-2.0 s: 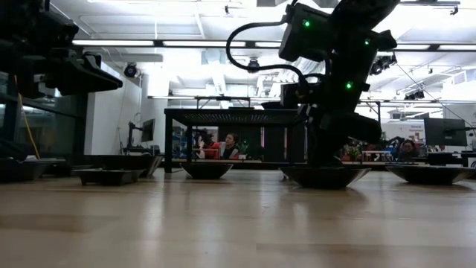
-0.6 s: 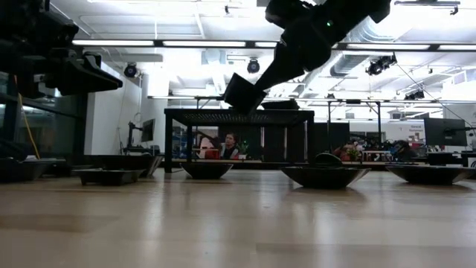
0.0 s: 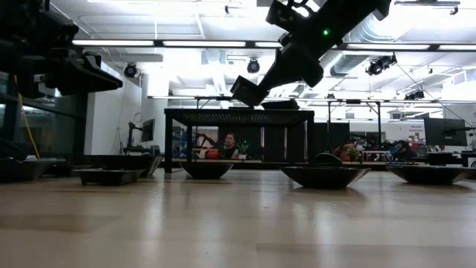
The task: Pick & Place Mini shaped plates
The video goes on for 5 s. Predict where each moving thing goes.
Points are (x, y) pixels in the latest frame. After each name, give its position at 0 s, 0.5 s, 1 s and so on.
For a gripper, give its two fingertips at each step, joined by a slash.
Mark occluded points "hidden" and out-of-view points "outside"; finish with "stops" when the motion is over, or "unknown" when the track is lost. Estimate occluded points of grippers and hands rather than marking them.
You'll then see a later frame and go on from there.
mini black square plate: (248, 91) (251, 86) (240, 83) (238, 85) (244, 94) (240, 97) (240, 103) (241, 106) stops
robot's right gripper: (258, 89)/(258, 89) (260, 85)/(260, 85) (249, 78)/(249, 78) (244, 81)/(244, 81) (252, 91)/(252, 91) (248, 96)/(248, 95) (246, 102)/(246, 102) (246, 104)/(246, 102) (248, 103)/(247, 98) (249, 94)/(249, 88) (257, 83)/(257, 79)

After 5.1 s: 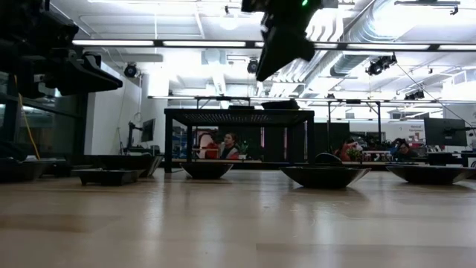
robot's right gripper: (259, 80)/(259, 76) (306, 73)/(303, 71) (402, 93)/(398, 95) outside outside outside outside outside outside outside outside

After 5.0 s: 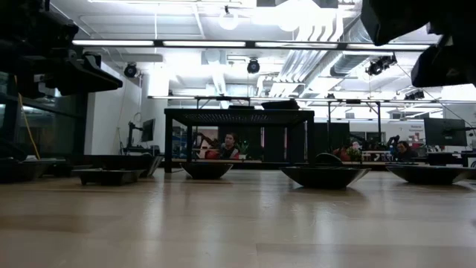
mini black footed dish: hidden hidden hidden hidden hidden hidden hidden hidden (457, 183) (378, 136) (299, 88)
robot's right gripper: outside outside outside outside outside outside outside outside outside (412, 98)/(412, 98) (294, 56)/(294, 56)

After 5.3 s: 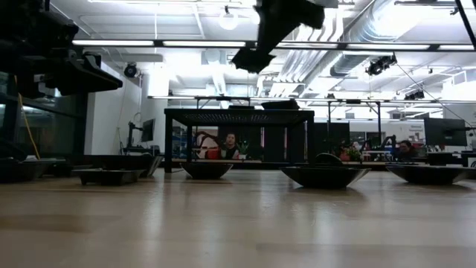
mini black footed dish: (252, 60) (242, 72) (243, 84) (239, 92) (239, 98) (242, 101) (241, 101) (241, 103) stops
robot's right gripper: (261, 58)/(261, 58) (247, 72)/(247, 72) (247, 85)/(247, 85) (242, 91)/(242, 91) (243, 98)/(243, 98) (246, 100)/(246, 100) (245, 101)/(245, 101) (244, 101)/(244, 101) (244, 102)/(243, 99) (246, 98)/(245, 95) (264, 92)/(263, 90)

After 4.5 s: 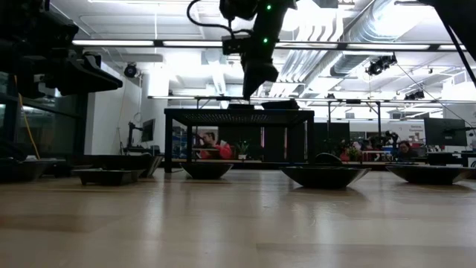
robot's right gripper: (246, 98)/(245, 95) (264, 92)/(263, 90) (274, 85)/(273, 84) (301, 116)/(299, 114) (392, 145)/(392, 143) (446, 168)/(443, 164) outside/(474, 154) (467, 160)/(457, 154) (467, 164)/(457, 158) (466, 176)/(456, 169) (453, 175)/(445, 168)

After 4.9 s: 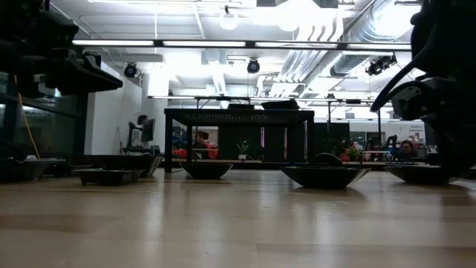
shallow dark round bowl: (428, 174) (427, 174) (429, 174) (421, 166) (407, 153) (396, 143) (386, 141) (331, 103) (292, 78) (261, 72) (234, 83)
robot's left gripper: (121, 86)/(116, 88) (121, 86)/(116, 88) (121, 86)/(116, 88) (121, 86)/(116, 88) (121, 86)/(116, 88) (121, 86)/(117, 87) (122, 84)/(118, 86) (132, 61)/(120, 67) (157, 63)/(143, 71) (195, 59)/(178, 73) (190, 65)/(170, 84)
robot's right gripper: (455, 174)/(447, 168) (450, 176)/(442, 170) (447, 175)/(446, 175) (439, 171)/(438, 171) (404, 140)/(404, 140) (411, 139)/(411, 139) (406, 138)/(406, 138) (358, 101)/(358, 101) (307, 90)/(307, 90) (278, 67)/(278, 67) (250, 84)/(250, 84)

